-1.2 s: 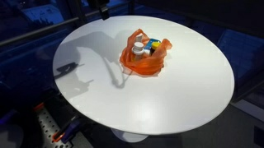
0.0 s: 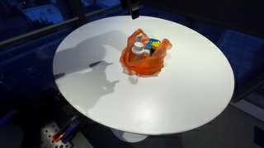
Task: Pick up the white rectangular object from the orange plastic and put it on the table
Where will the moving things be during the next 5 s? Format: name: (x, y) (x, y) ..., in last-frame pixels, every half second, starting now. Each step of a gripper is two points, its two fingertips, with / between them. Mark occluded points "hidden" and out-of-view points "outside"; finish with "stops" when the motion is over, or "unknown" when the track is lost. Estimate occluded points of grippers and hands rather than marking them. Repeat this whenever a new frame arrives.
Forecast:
white rectangular bottle: (139, 46) (139, 46) (139, 46) (138, 46) (138, 46) (138, 46) (137, 46) (138, 44) (139, 42) (144, 21) (137, 2)
gripper: (136, 19)/(127, 11) (152, 35)/(144, 26) (151, 43)/(144, 34) (145, 42)/(139, 34) (142, 39)/(135, 32) (141, 42)/(134, 35) (142, 42)/(136, 36) (142, 37)/(139, 34) (144, 33)/(141, 31) (150, 10)/(146, 8) outside

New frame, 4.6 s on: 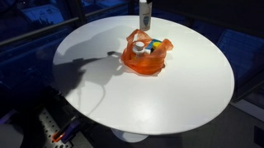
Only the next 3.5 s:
white rectangular bottle: (145, 15) (135, 0) (122, 8) (116, 26) (115, 35) (117, 40) (118, 42) (118, 42)
gripper: (150, 3)/(147, 1) outside outside (118, 17)/(116, 15) (119, 31)/(116, 28) (122, 32)/(117, 29) (122, 10)/(112, 5) outside

